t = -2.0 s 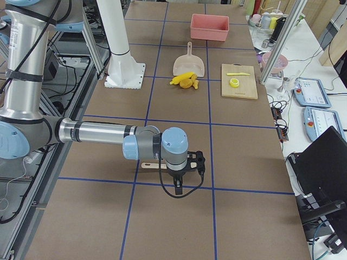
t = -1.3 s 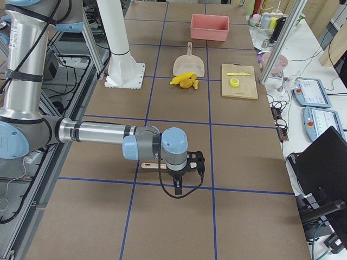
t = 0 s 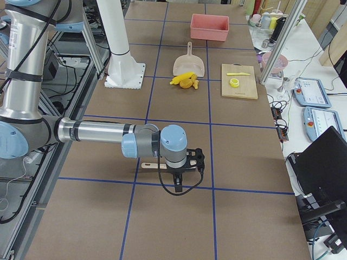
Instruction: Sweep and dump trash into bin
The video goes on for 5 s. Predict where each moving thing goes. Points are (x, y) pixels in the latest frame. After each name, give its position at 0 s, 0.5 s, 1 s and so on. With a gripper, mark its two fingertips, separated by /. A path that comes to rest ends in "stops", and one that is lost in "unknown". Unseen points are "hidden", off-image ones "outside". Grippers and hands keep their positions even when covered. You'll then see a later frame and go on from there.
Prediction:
beige hand brush: (171, 166) (171, 166) (171, 166) (171, 166) (171, 166) (171, 166) (171, 166) (171, 166) (171, 167) (172, 169) (173, 152)
robot's left gripper: outside outside/(192, 3) (206, 8)/(201, 12) (210, 22)/(202, 25) (209, 28)/(199, 31) (208, 28)/(198, 31) (206, 29)/(195, 32) (205, 31)/(194, 33) (199, 38)/(188, 39) (195, 44)/(184, 45) (193, 48)/(182, 49)
robot's right gripper: (177, 169)/(179, 188) (177, 168)/(179, 187) (170, 170)/(170, 190) (169, 165)/(169, 184) (167, 155)/(165, 173) (157, 157)/(153, 174) (155, 157)/(152, 173) (152, 158)/(150, 174) (150, 162)/(149, 177) (150, 166)/(150, 172) (153, 153)/(153, 157)

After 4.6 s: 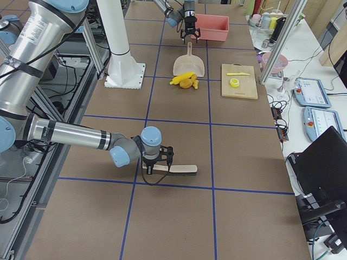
beige hand brush: (172, 169) (173, 148) (173, 126) (174, 105) (175, 96) (175, 88) (176, 80) (177, 73) (178, 67) (182, 66) (189, 69)
yellow corn cob: (182, 78) (182, 78) (182, 78) (182, 78) (182, 77) (182, 75) (182, 74) (180, 73) (178, 72) stops
brown toy potato: (186, 83) (186, 83) (186, 83) (186, 83) (186, 82) (186, 80) (186, 78) (188, 73) (190, 69) stops
robot's left gripper: (195, 45)/(184, 46) (194, 49)/(183, 49) (195, 52)/(184, 53) (193, 56)/(182, 56) (192, 57)/(181, 58) stops
robot's right gripper: (151, 166)/(150, 171) (153, 147)/(153, 152) (153, 120)/(152, 124) (154, 100)/(153, 103) (155, 85)/(154, 89) (156, 80)/(155, 83) (157, 75)/(156, 78) (159, 70)/(158, 73) (161, 63)/(160, 66) (162, 58)/(161, 61) (167, 57)/(166, 60)

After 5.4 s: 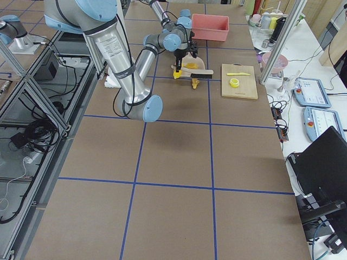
beige hand brush: (195, 72) (195, 81) (194, 84) (191, 77) (187, 70) (188, 69) (194, 74) (198, 85) (197, 110) (193, 127) (184, 140)
toy ginger root: (195, 82) (195, 81) (195, 79) (194, 75) (192, 71) (192, 69) (193, 69) stops
robot's right gripper: (177, 70)/(177, 72) (181, 83)/(181, 86) (176, 85)/(177, 87) (172, 75)/(172, 78) (169, 67)/(169, 70) (168, 62)/(168, 65) (171, 61)/(172, 64) (181, 84)/(181, 87) (179, 109)/(179, 112) (171, 126)/(171, 129) (162, 137)/(162, 141)

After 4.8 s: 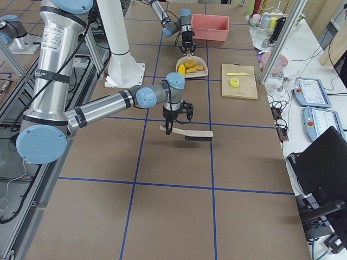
beige hand brush: (189, 133) (179, 147) (175, 154) (173, 160) (172, 162) (171, 163) (169, 163) stops
beige dustpan: (191, 64) (191, 62) (196, 58) (201, 55) (209, 49) (217, 43) (221, 31) (219, 24) (214, 19) (213, 17) (214, 14)
yellow corn cob: (182, 70) (180, 68) (186, 65) (193, 62) (203, 57) (214, 51) (227, 33) (229, 26) (225, 26) stops
brown toy potato: (190, 64) (189, 61) (193, 57) (198, 54) (204, 49) (212, 42) (217, 30) (218, 25) (217, 27) stops
toy ginger root: (195, 69) (194, 65) (199, 61) (205, 57) (212, 51) (220, 44) (224, 30) hidden hidden hidden hidden
robot's left gripper: (190, 60)/(186, 60) (189, 57)/(185, 57) (193, 51)/(189, 52) (198, 49)/(194, 51) (197, 48)/(194, 49) (206, 41)/(203, 43) (212, 32)/(210, 34) (205, 22)/(205, 22) (200, 21)/(202, 20) stops
robot's right gripper: (168, 130)/(168, 134) (157, 145)/(157, 149) (152, 157)/(152, 161) (151, 159)/(151, 164) (150, 160)/(150, 165) (150, 160)/(150, 166) (151, 153)/(150, 168) (155, 152)/(155, 168) (169, 165)/(171, 184) (176, 181)/(178, 202) (175, 185)/(177, 206)

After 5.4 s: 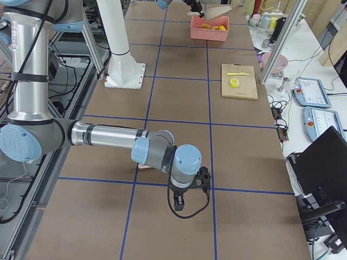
beige dustpan: (215, 12) (213, 17) (212, 21) (207, 29) (200, 43) (193, 56) (188, 59) (185, 61) stops
robot's left gripper: (201, 20)/(202, 18) (199, 21)/(199, 21) (200, 21)/(198, 23) (202, 26)/(199, 28) (196, 40)/(192, 42) (192, 50)/(188, 51) (187, 54)/(183, 54) (185, 56)/(181, 56) stops
robot's right gripper: (175, 184)/(177, 205) (175, 184)/(177, 205) (177, 184)/(179, 205) (185, 181)/(186, 202) (186, 181)/(187, 202) stops

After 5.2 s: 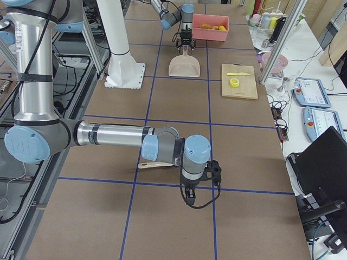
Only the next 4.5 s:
robot's left gripper: (189, 55)/(179, 55) (195, 42)/(184, 43) (206, 24)/(196, 28) outside/(201, 6) outside outside outside stops

